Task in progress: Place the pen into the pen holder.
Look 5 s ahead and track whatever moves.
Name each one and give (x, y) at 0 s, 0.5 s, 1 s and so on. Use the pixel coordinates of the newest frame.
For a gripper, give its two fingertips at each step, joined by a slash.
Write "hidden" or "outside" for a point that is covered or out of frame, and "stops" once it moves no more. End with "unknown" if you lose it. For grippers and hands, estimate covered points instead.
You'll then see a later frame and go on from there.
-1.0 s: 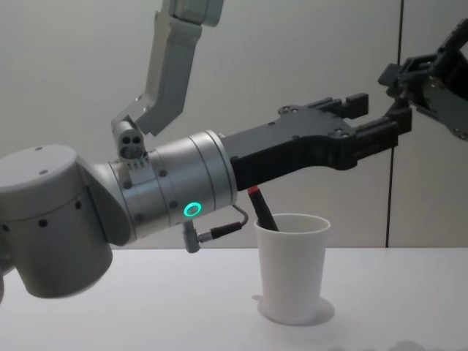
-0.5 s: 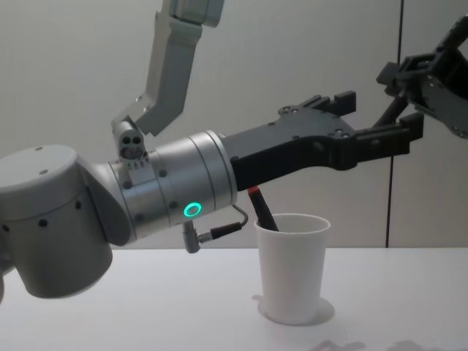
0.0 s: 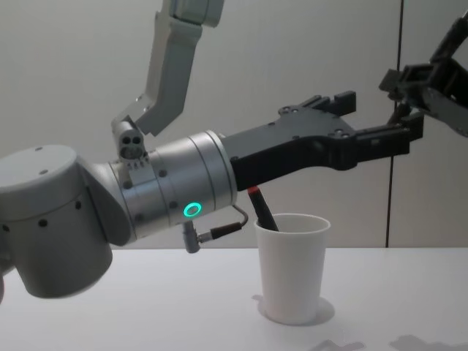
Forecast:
black ballpoint pen: (424, 79) (412, 96) (388, 116) (358, 136) (329, 154) (325, 181) (321, 208) (304, 252) (303, 254) stops
right gripper: (385, 81)/(395, 91) (378, 96)/(387, 102) (354, 117)/(364, 119) (322, 138)/(331, 138) (290, 156)/(299, 156) (283, 170)/(299, 167) (276, 183)/(300, 179) (266, 186)/(309, 181) (283, 162)/(330, 156) (333, 148)/(386, 145) (382, 145)/(442, 142)

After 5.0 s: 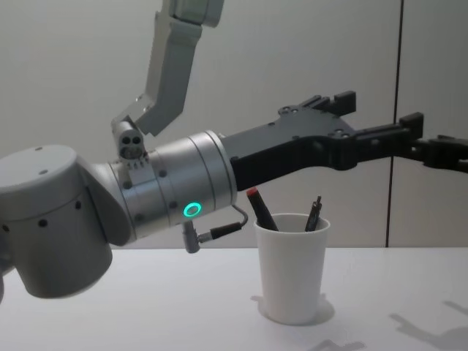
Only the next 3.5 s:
left gripper: (350, 102)/(418, 125) (337, 107)/(404, 130) (303, 120)/(369, 142) (255, 137)/(321, 159) (207, 150)/(273, 172) (175, 156)/(242, 179) (167, 156)/(235, 180) (167, 156)/(235, 179)
right gripper: (382, 145)/(442, 142) (397, 153)/(457, 150) (403, 167)/(464, 162) (404, 185)/(466, 177) (404, 192)/(467, 183) stops

